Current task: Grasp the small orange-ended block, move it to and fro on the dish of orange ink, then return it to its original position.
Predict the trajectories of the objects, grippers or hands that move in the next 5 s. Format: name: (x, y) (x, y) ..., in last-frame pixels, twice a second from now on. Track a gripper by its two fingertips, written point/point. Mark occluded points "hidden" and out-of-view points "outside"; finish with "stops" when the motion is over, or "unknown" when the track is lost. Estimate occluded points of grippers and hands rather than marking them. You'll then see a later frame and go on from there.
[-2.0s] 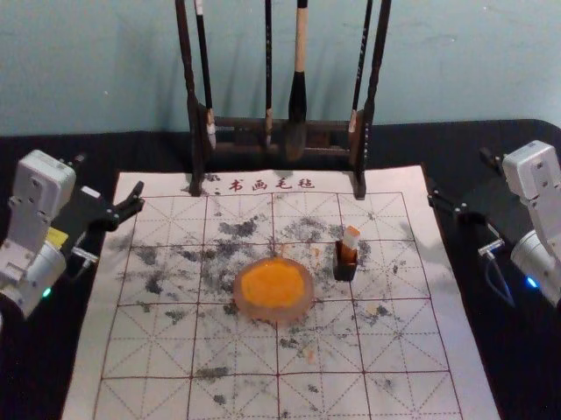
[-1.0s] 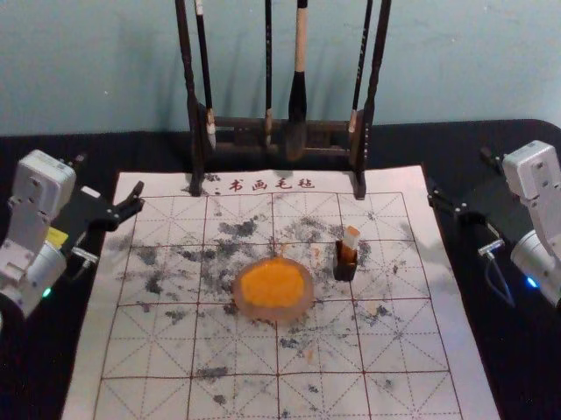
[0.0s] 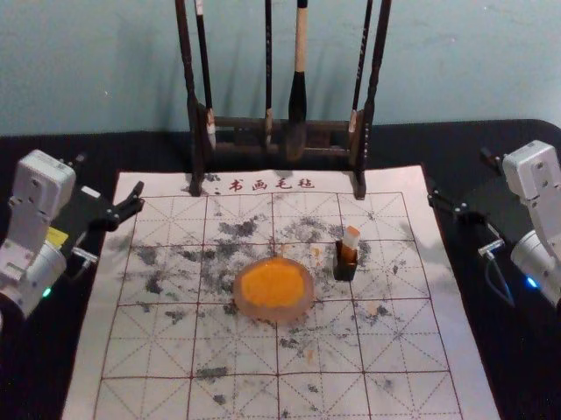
small orange-ended block: (349, 249) (349, 249) (349, 249) (349, 249) (349, 249) (349, 249) (349, 249) (349, 249) (349, 249) (349, 249) (349, 225)
robot's right gripper: (431, 178)/(482, 150) (419, 197)/(467, 167) (385, 255)/(429, 221) (349, 252)/(390, 219) (332, 241)/(372, 211) (326, 247)/(365, 216) (325, 247)/(364, 217) (329, 242)/(359, 220) (340, 235)/(350, 227) (342, 234)/(347, 230) (344, 208)/(350, 204)

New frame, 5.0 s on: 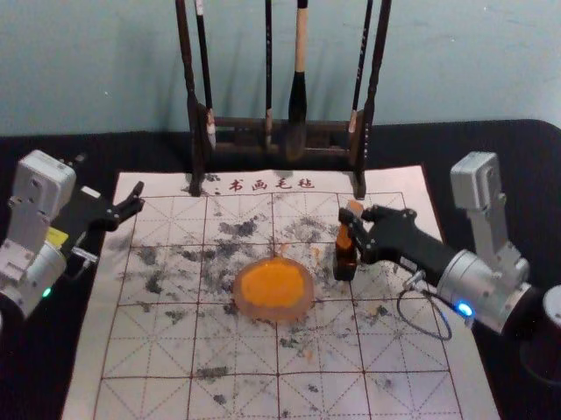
small orange-ended block: (349, 225) (320, 197) (302, 219) (284, 241) (272, 255) (273, 257) (278, 259) (286, 267) (284, 276) (269, 276) (263, 267)
robot's right gripper: (344, 208)/(350, 204) (312, 182)/(317, 177) (272, 215)/(276, 209) (266, 235)/(269, 230) (262, 243)/(266, 237) (264, 240)/(268, 234) (270, 245)/(273, 239) (278, 252)/(281, 246) (277, 265)/(280, 259) (259, 267)/(262, 261) (250, 256)/(254, 250)

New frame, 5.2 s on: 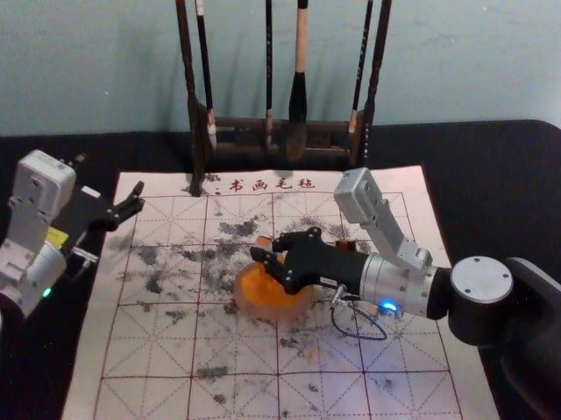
small orange-ended block: (264, 261) (275, 261) (287, 261) (279, 272) (270, 279) (260, 272) (261, 261) (265, 251) (273, 251) (281, 258) (279, 267)
robot's right gripper: (255, 247)/(259, 242) (269, 243)/(273, 237) (278, 248)/(282, 242) (277, 262)/(281, 256) (261, 269)/(264, 263) (249, 259)/(253, 253) (252, 248)/(255, 242) (256, 236)/(260, 230) (264, 236)/(268, 231) (274, 244)/(278, 239) (273, 253)/(277, 248)

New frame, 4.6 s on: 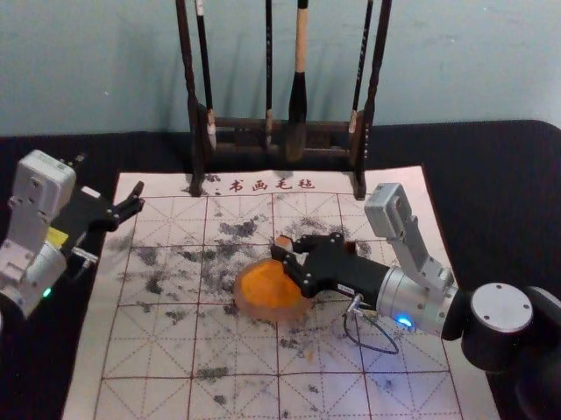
small orange-ended block: (282, 260) (278, 269) (265, 270) (255, 263) (247, 257) (254, 253) (262, 249) (269, 242) (288, 216) (337, 202) (365, 226)
robot's right gripper: (275, 246)/(279, 240) (271, 255)/(275, 250) (252, 260)/(256, 254) (240, 249)/(244, 243) (236, 243)/(240, 238) (243, 237)/(247, 231) (253, 234)/(257, 228) (260, 231)/(264, 226) (276, 195)/(281, 189) (335, 182)/(341, 178) (360, 209)/(366, 205)

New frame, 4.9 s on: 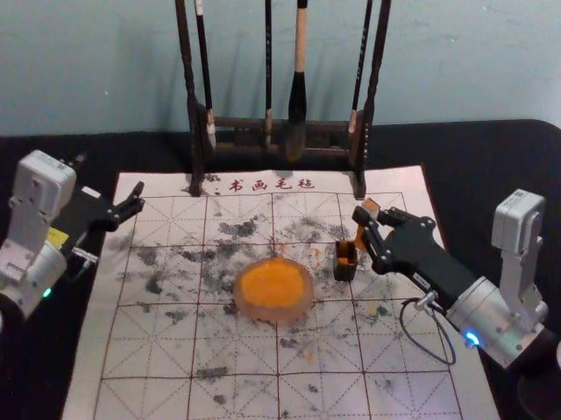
small orange-ended block: (366, 224) (361, 233) (357, 239) (352, 239) (348, 240) (346, 243) (347, 245) (345, 247) (345, 254) stops
robot's right gripper: (360, 207)/(366, 203) (356, 219)/(362, 215) (352, 220)/(357, 216) (346, 217)/(352, 214) (342, 222)/(347, 219) (338, 227)/(344, 224) (340, 229)/(345, 226) (335, 230)/(347, 222) (324, 236)/(356, 215) (320, 240)/(361, 213) (359, 181)/(407, 159)

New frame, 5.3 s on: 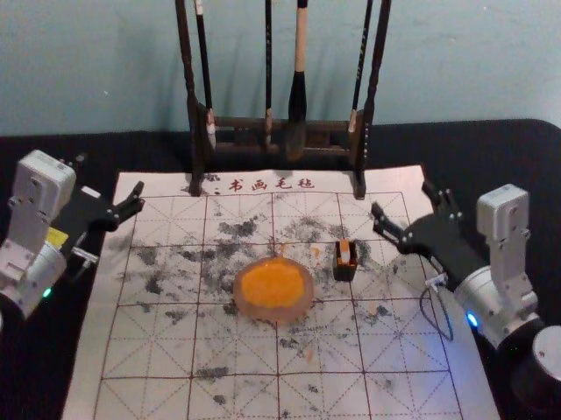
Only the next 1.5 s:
robot's right gripper: (376, 205)/(425, 183) (371, 227)/(418, 205) stops

